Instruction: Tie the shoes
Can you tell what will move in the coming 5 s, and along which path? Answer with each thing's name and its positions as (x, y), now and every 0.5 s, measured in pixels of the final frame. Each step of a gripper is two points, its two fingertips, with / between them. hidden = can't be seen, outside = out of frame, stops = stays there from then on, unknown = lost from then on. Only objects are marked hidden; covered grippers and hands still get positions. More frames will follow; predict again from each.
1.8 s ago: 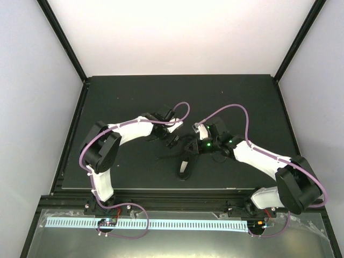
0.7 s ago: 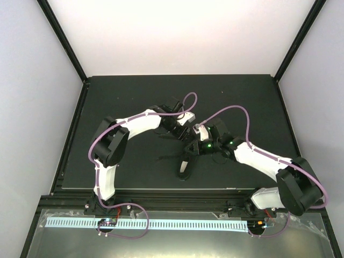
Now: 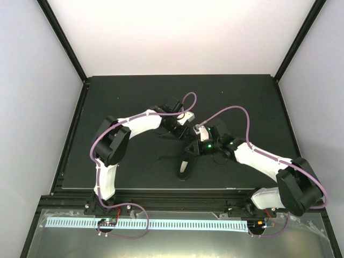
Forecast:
right gripper: (187, 149)/(187, 150) (187, 149)/(187, 150) (187, 150)/(187, 151) (188, 150)/(188, 152) (189, 153)/(189, 154) (190, 155)/(190, 157) stops

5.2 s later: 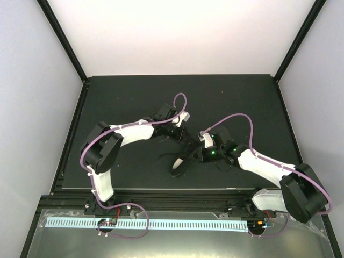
left gripper: (189, 139)/(190, 137) (183, 139)/(183, 138) (172, 148)/(174, 142) (173, 165)/(174, 158) (181, 166)/(183, 160) (177, 158)/(178, 153) (176, 156)/(177, 154) (176, 153)/(177, 151) (174, 149)/(175, 147) stops
right gripper: (190, 156)/(190, 157) (191, 148)/(191, 150) (189, 144)/(189, 145) (188, 141)/(188, 142) (187, 142)/(187, 144) (187, 145)/(187, 146) (187, 145)/(187, 147) (187, 145)/(187, 147) (188, 147)/(189, 154) (181, 166)/(182, 173) (179, 171)/(181, 177)

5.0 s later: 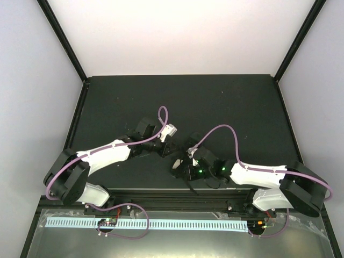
left gripper: (174, 151)/(175, 149) (174, 151)/(175, 149) (174, 157)/(175, 154) (174, 171)/(177, 167) (173, 173)/(176, 168) (172, 168)/(174, 162) (171, 158)/(173, 153) (175, 158)/(176, 153) (176, 156)/(177, 154) (176, 155)/(176, 154) (173, 154)/(173, 153)
right gripper: (180, 171)/(181, 177) (183, 171)/(184, 175) (185, 170)/(185, 172) (191, 164)/(192, 165) stops

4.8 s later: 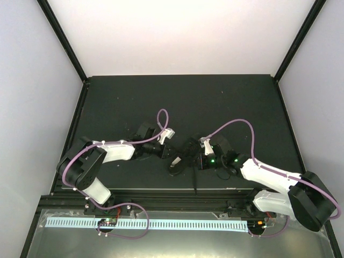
left gripper: (174, 154)/(175, 153) (169, 155)/(170, 153) (160, 157)/(160, 156) (168, 160)/(168, 154) (180, 165)/(182, 158) (181, 163)/(183, 158) (177, 168)/(179, 164) (173, 171)/(175, 168) (170, 169)/(173, 165) (177, 163)/(179, 159) (179, 161)/(181, 159)

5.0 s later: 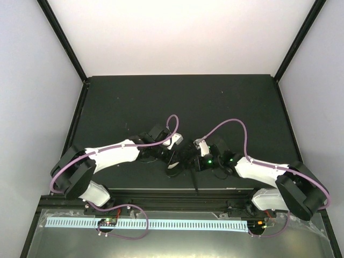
left gripper: (180, 161)/(181, 159) (180, 160)/(181, 158) (180, 159)/(181, 156) (179, 158)/(180, 155) (176, 155)/(178, 152) (176, 156)/(179, 151) (174, 157)/(176, 151) (174, 162)/(175, 158) (173, 163)/(174, 161) (172, 163)/(173, 161) (170, 163)/(171, 159)
right gripper: (189, 163)/(189, 165) (188, 162)/(188, 163) (185, 157)/(185, 159) (183, 156)/(183, 159) (184, 160)/(185, 163) (191, 166)/(192, 172) (191, 169)/(193, 174) (190, 171)/(191, 173) (199, 167)/(199, 169) (203, 166)/(204, 169) (196, 169)/(197, 174)

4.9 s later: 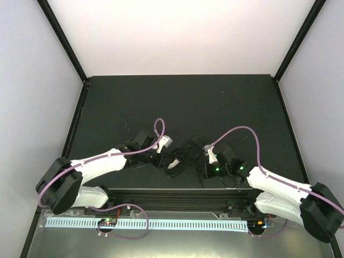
left gripper: (170, 163)/(171, 160) (169, 160)/(171, 154) (174, 157)/(177, 151) (175, 155)/(177, 150) (175, 153)/(176, 151) (175, 150)/(176, 148) (175, 150)/(176, 149) (175, 150)/(176, 148) (174, 151)/(176, 149) (174, 151)/(176, 147) (174, 149)/(176, 144)
right gripper: (197, 168)/(198, 174) (194, 171)/(195, 177) (189, 169)/(191, 175) (189, 170)/(190, 172) (190, 168)/(190, 169) (190, 164)/(190, 166) (185, 158)/(185, 160) (183, 157)/(184, 159) stops

